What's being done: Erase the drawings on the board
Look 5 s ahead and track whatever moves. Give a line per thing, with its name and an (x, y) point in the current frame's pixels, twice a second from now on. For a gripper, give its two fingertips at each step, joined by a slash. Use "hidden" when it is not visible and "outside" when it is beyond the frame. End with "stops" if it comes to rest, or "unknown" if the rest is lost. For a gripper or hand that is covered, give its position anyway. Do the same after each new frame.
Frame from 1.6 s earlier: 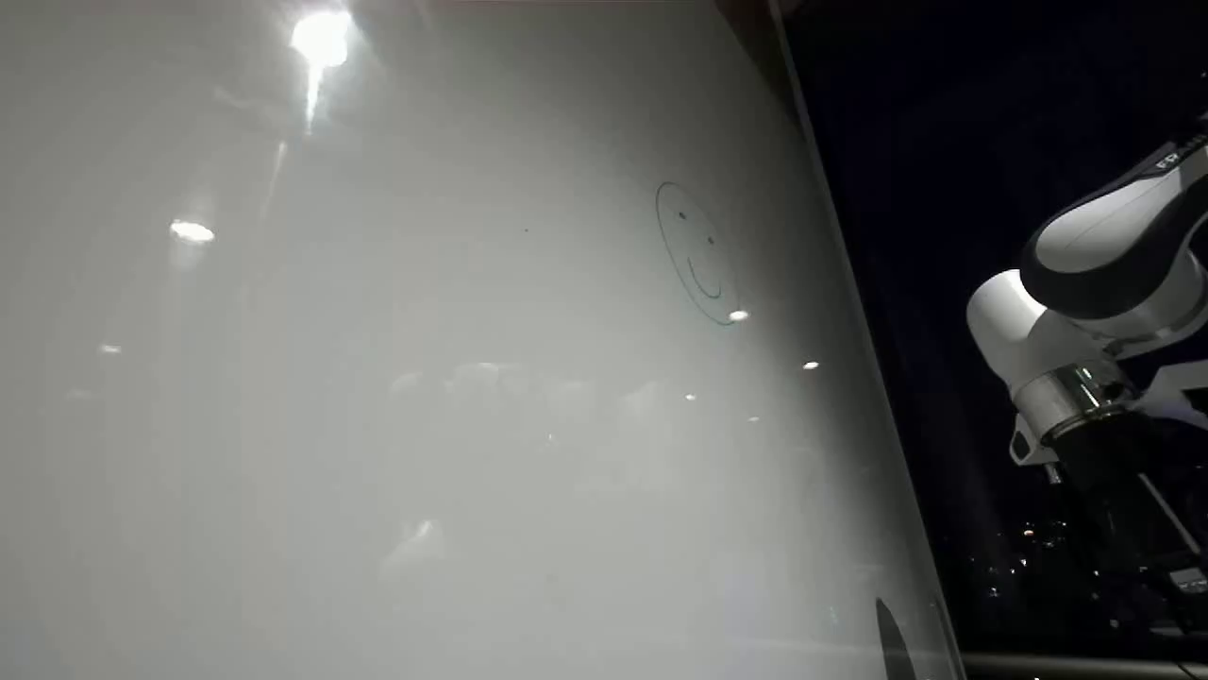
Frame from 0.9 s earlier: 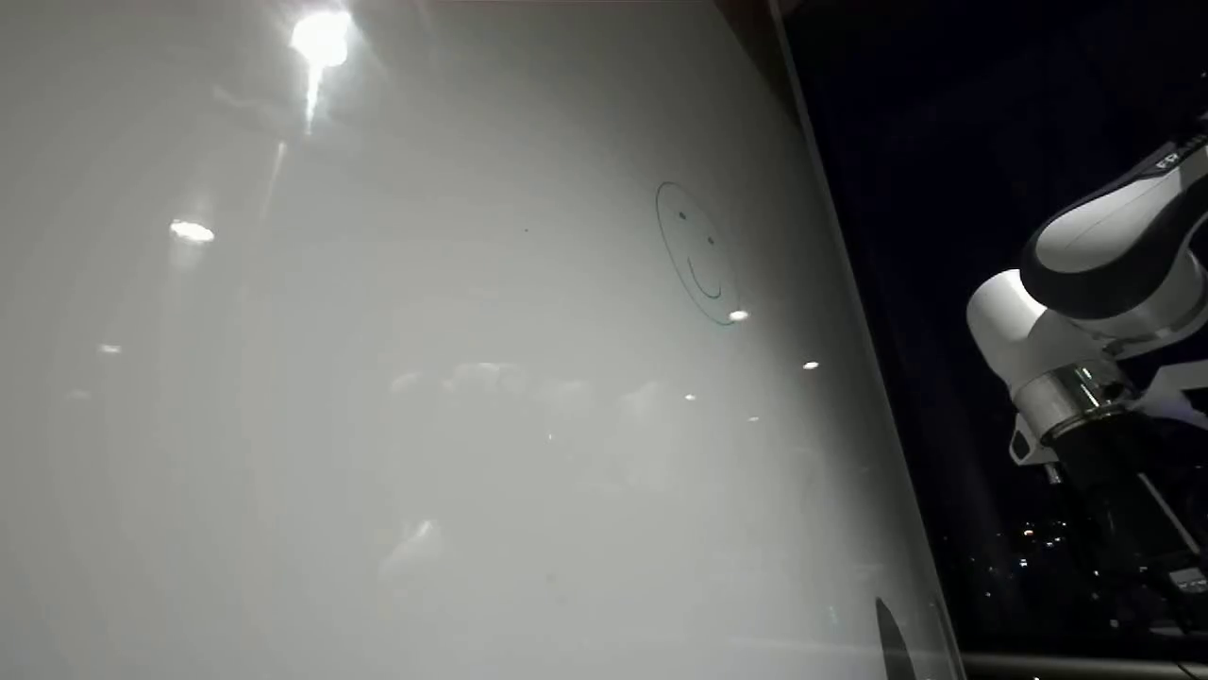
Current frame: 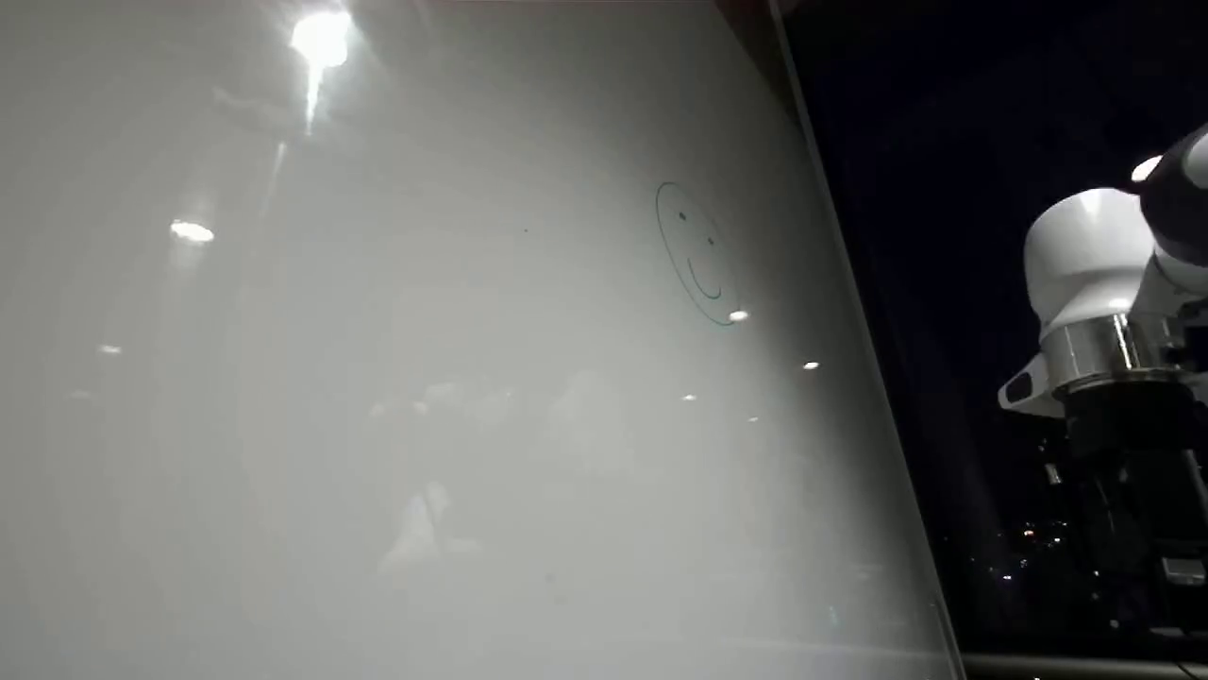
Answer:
gripper: (1175, 627)/(1196, 630) (1086, 670)/outside outside outside outside outside outside outside outside outside outside

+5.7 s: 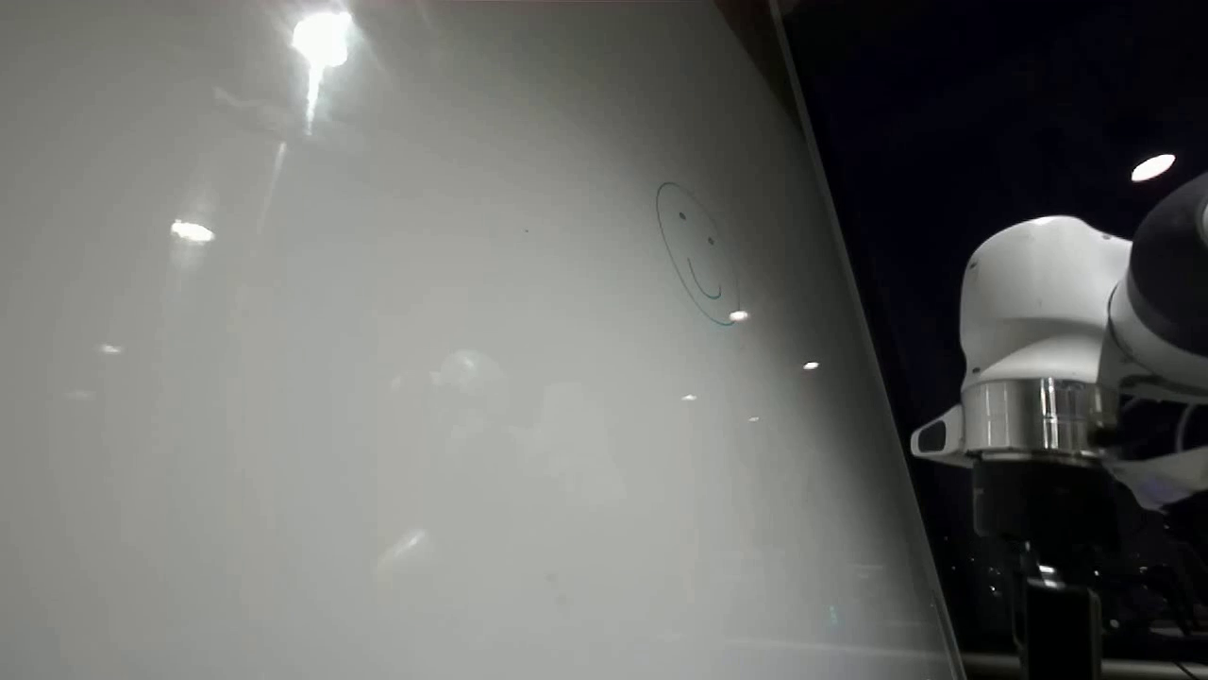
dark whiteboard eraser: hidden (982, 572) (861, 425) (809, 361) (777, 337) (764, 332) (762, 332) (760, 330) (757, 328) (752, 327) (736, 327)
gripper: outside (918, 555)/(908, 548) (828, 428)/(812, 406) (784, 364)/(766, 337) (751, 343)/(731, 316) (745, 339)/(725, 312) (746, 336)/(725, 312) (747, 333)/(726, 311) (745, 328)/(724, 306) (743, 325)/(721, 302) (731, 319)/(708, 296)

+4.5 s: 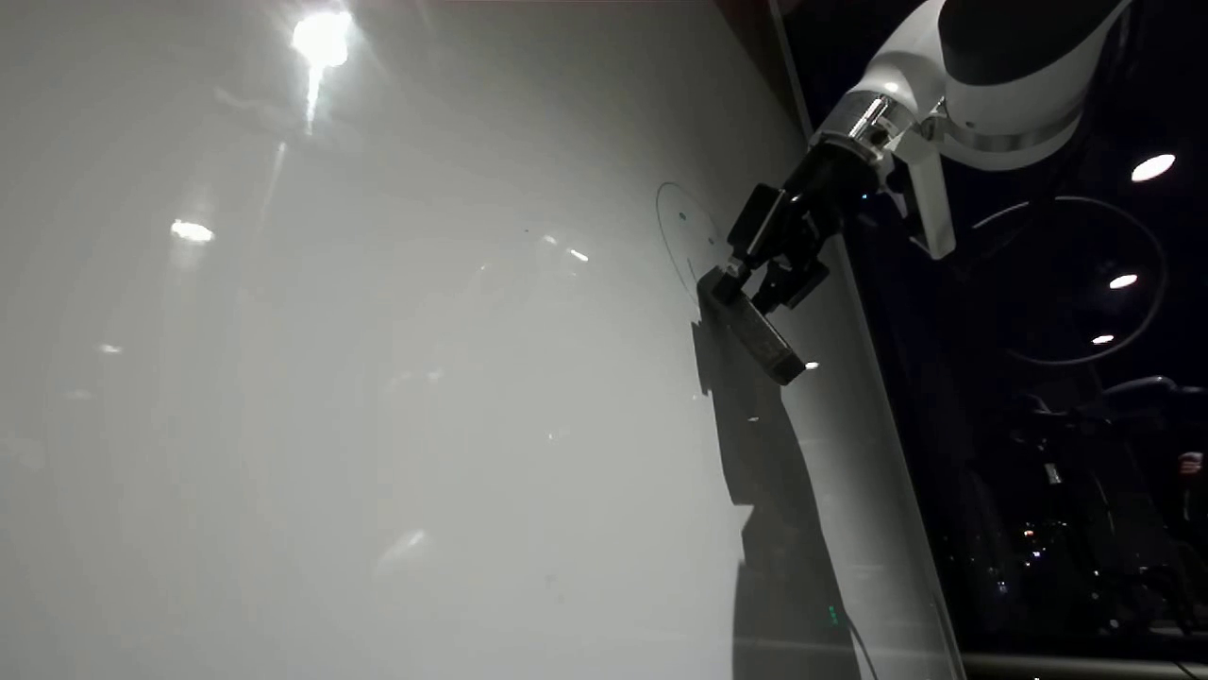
dark whiteboard eraser: (751, 327) (735, 327) (727, 326) (730, 261) (732, 216) (731, 203) (739, 253) (752, 304) (755, 327) (725, 279) (724, 245)
gripper: (742, 324)/(720, 302) (731, 319)/(708, 296) (731, 319)/(707, 296) (736, 251)/(714, 228) (738, 195)/(716, 172) (736, 196)/(715, 173) (741, 246)/(719, 225) (758, 302)/(736, 284) (759, 318)/(737, 300) (730, 275)/(708, 249) (729, 226)/(709, 193)

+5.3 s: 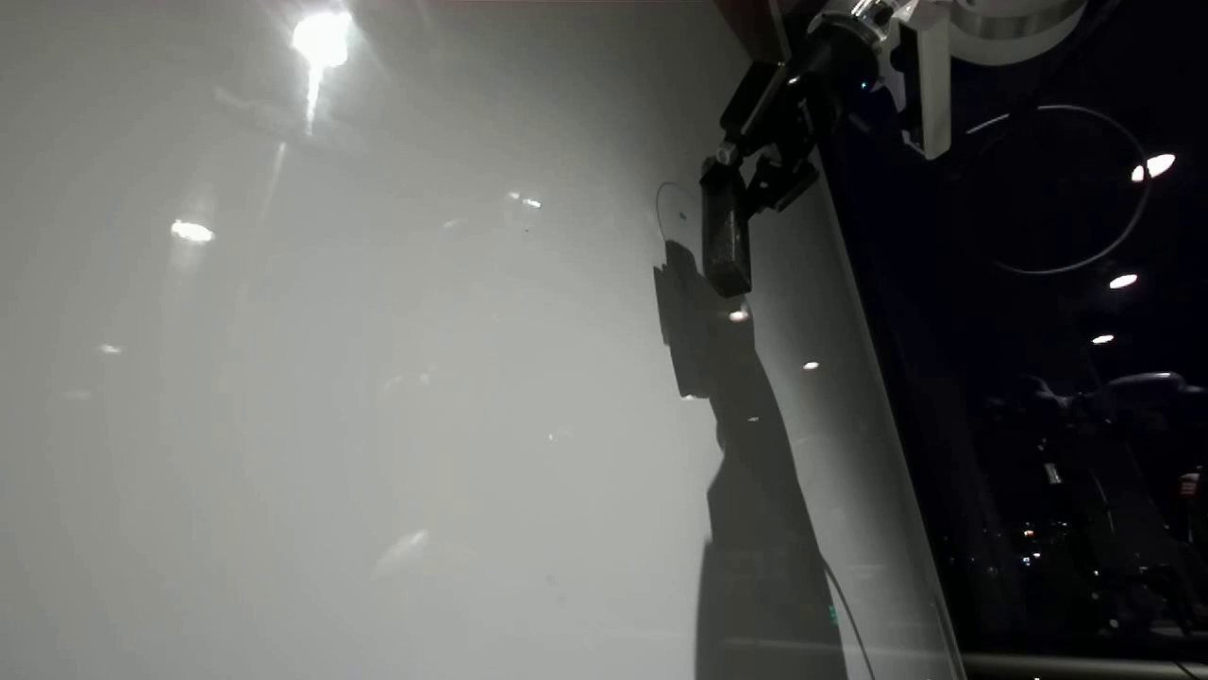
dark whiteboard eraser: (725, 227) (733, 225) (736, 225) (751, 229) (766, 233) (777, 236) (780, 234) (780, 232) (780, 232) (748, 291) (694, 393)
gripper: (729, 225)/(709, 193) (736, 223)/(716, 193) (739, 223)/(721, 193) (746, 229)/(727, 200) (754, 228)/(736, 199) (775, 233)/(759, 203) (775, 231)/(759, 200) (775, 230)/(759, 198) (775, 230)/(759, 198) (767, 239)/(750, 208) (685, 407)/(658, 392)

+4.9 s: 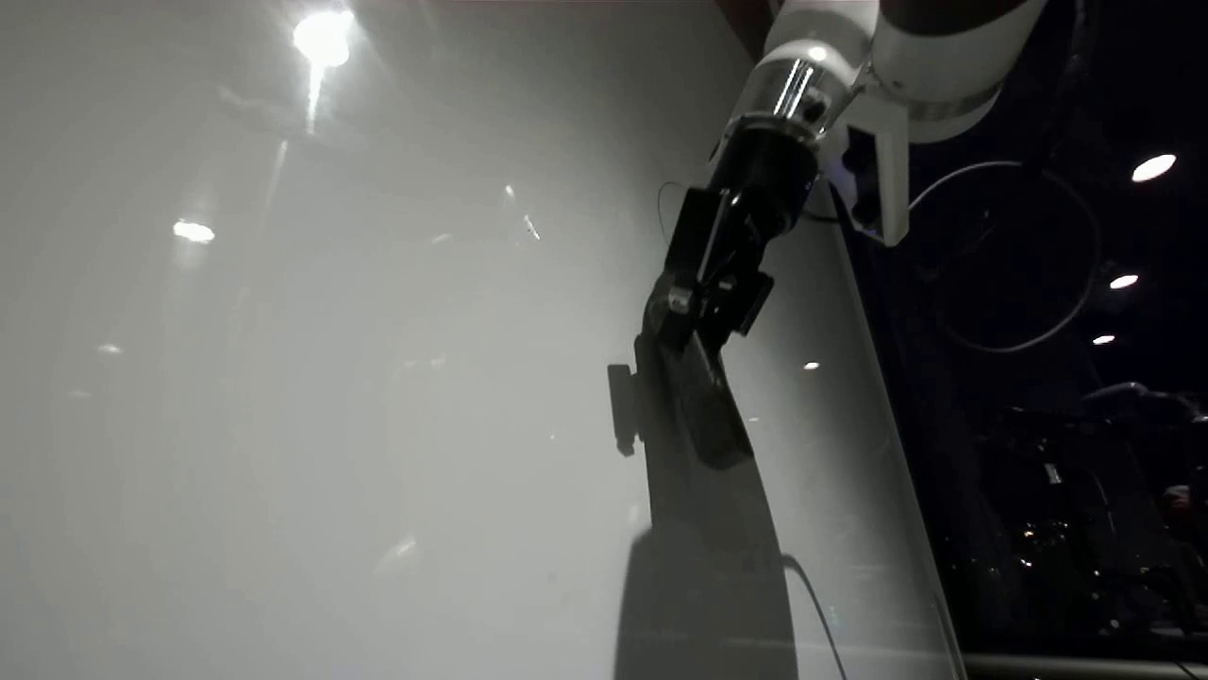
dark whiteboard eraser: (698, 382) (684, 418) (693, 344) (694, 291) (693, 241) (694, 201) (717, 223) (721, 226) (677, 222) (655, 225) (674, 236)
gripper: (696, 367)/(671, 348) (687, 396)/(660, 381) (700, 336)/(676, 318) (710, 301)/(687, 283) (704, 253)/(681, 231) (700, 198)/(678, 174) (721, 219)/(699, 198) (726, 223)/(704, 204) (685, 220)/(660, 198) (656, 221)/(628, 196) (676, 234)/(649, 213)

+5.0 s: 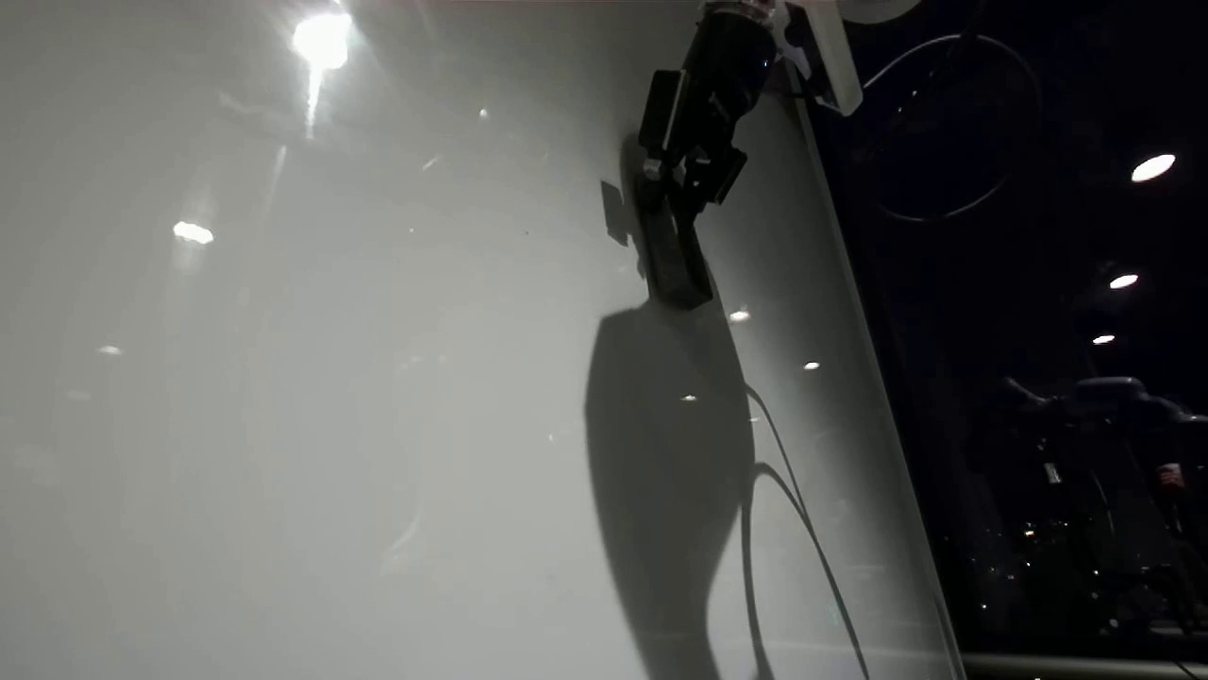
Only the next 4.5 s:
dark whiteboard eraser: (674, 236) (686, 233) (693, 217) (696, 206) (694, 212) (687, 238) (687, 264) (694, 275) (700, 285) (773, 367)
gripper: (676, 234)/(649, 213) (693, 231)/(666, 212) (698, 215)/(672, 196) (701, 202)/(675, 183) (699, 207)/(673, 187) (695, 236)/(667, 215) (695, 261)/(665, 240) (700, 271)/(671, 252) (707, 281)/(677, 264) (776, 356)/(752, 348)

